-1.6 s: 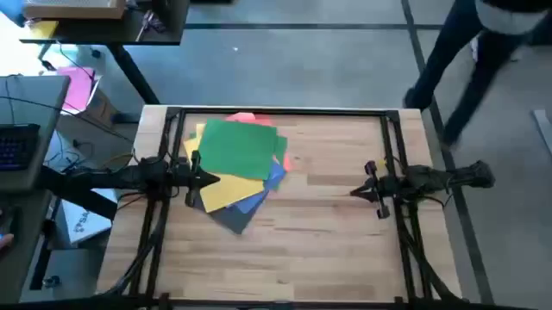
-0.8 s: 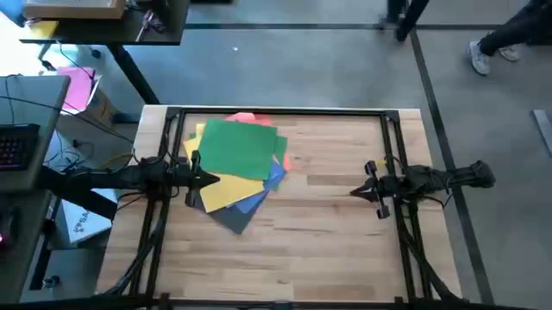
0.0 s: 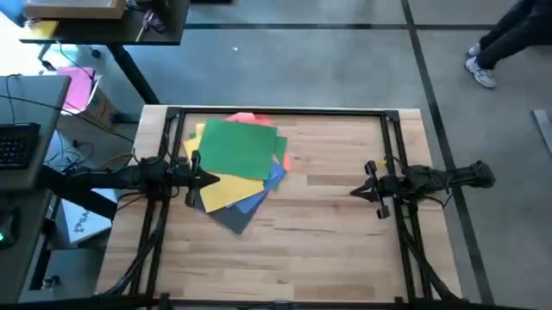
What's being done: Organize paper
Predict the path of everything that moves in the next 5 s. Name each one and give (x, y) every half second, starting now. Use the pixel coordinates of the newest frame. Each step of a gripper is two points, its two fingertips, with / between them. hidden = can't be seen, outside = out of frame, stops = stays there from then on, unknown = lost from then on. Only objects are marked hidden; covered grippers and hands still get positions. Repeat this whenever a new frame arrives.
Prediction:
right gripper: (350, 192)/(350, 195) (350, 184)/(350, 186) (350, 175)/(350, 178) (335, 171)/(336, 175) (300, 172)/(304, 181) (265, 172)/(271, 186) (264, 171)/(269, 182) (264, 171)/(268, 179) (269, 167)/(272, 177) (275, 164)/(277, 176) (273, 144)/(278, 153)

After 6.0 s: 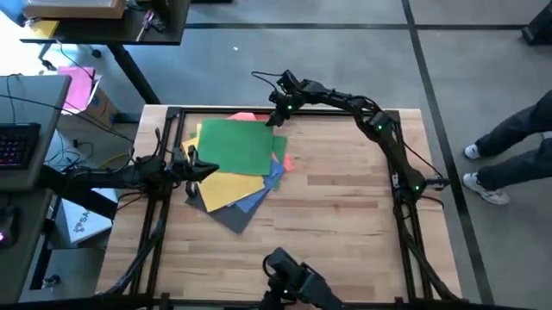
green paper sheet: (235, 146) (235, 148) (239, 148) (264, 152) (304, 177) (336, 221) (330, 247) (330, 264) (355, 244) (359, 244) (358, 248)
right gripper: (267, 125)/(277, 127) (268, 128)/(275, 130) (273, 129)/(276, 130) (296, 137)/(299, 138) (329, 167)/(331, 169) (343, 208)/(344, 210) (340, 230)/(342, 232) (343, 245)/(344, 247) (365, 234)/(367, 236) (370, 235)/(372, 237) (369, 237)/(371, 241)

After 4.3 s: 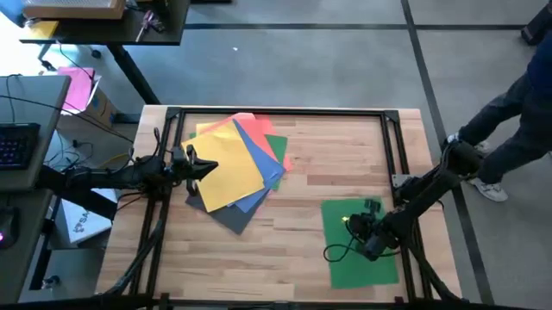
right gripper: (370, 233)/(372, 236) (370, 237)/(372, 240) (366, 235)/(369, 242) (320, 210)/(323, 220) (273, 180)/(277, 191) (256, 173)/(260, 184) (255, 174)/(259, 183) (255, 184)/(260, 195) (252, 187)/(257, 197) (247, 185)/(252, 195) (245, 183)/(249, 192)

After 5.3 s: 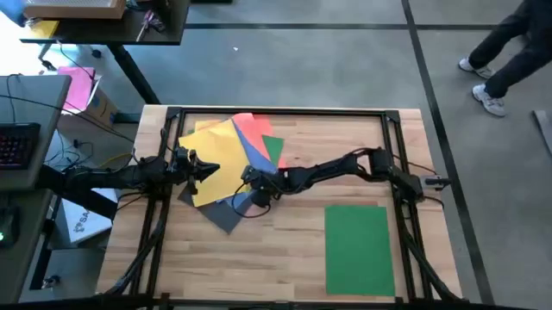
yellow paper sheet: (214, 162) (214, 162) (211, 163) (243, 171) (301, 170) (322, 155) (339, 150) (345, 149) (348, 149) (346, 150) (344, 151)
right gripper: (245, 183)/(248, 190) (244, 182)/(246, 185) (242, 183)/(244, 185) (274, 183)/(276, 185) (332, 187)/(334, 189) (349, 174)/(351, 177) (361, 173)/(363, 176) (368, 169)/(371, 175) (368, 166)/(371, 172) (358, 163)/(361, 168) (348, 160)/(350, 164)

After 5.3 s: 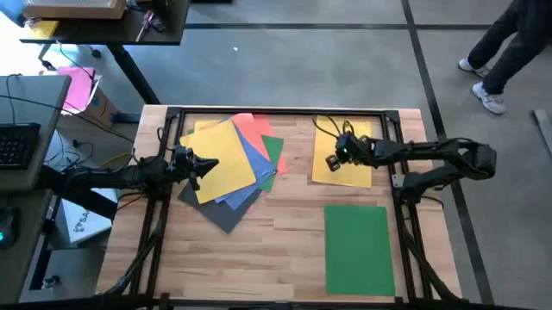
yellow paper sheet: (342, 152) (346, 151) (349, 157) (355, 159) stops
left gripper: (219, 160)/(219, 162) (218, 159)/(218, 162) (218, 159)/(218, 162) (218, 159)/(218, 162) (218, 159)/(218, 162) (218, 159)/(218, 162) (218, 158)/(218, 161) (218, 158)/(218, 160) (218, 158)/(218, 160) (219, 162)/(219, 164) (223, 177)/(223, 179)
right gripper: (342, 158)/(344, 161) (349, 162)/(351, 165) (352, 167)/(354, 170) (357, 170)/(360, 172) (357, 190)/(359, 192) (356, 214)/(357, 216) (368, 225)/(370, 228) (376, 225)/(378, 228) (348, 220)/(349, 223) (273, 175)/(273, 184) (248, 158)/(252, 171)

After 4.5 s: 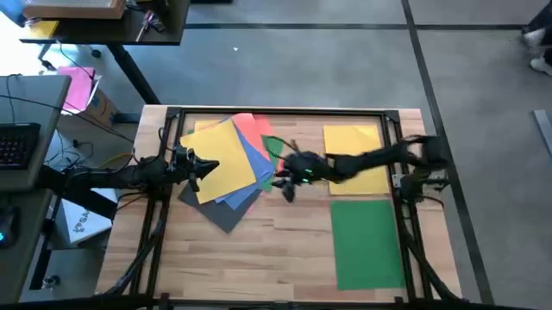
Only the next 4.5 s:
yellow paper sheet: (216, 161) (216, 161) (217, 161) (217, 161) (253, 164) (289, 167) (324, 170) (329, 160) stops
left gripper: (219, 162)/(219, 164) (223, 177)/(223, 179) (223, 179)/(223, 182) (224, 182)/(223, 184) (229, 179)/(229, 181) (235, 175)/(234, 178) (240, 172)/(240, 175) (248, 183)/(247, 186) (259, 182)/(259, 184) (272, 171)/(274, 173)
right gripper: (273, 175)/(273, 184) (248, 158)/(252, 171) (247, 158)/(249, 166) (245, 158)/(247, 161) (281, 159)/(283, 162) (317, 160)/(319, 163) (354, 162)/(355, 164) (357, 166)/(359, 168) (357, 163)/(359, 167) (354, 156)/(357, 163)

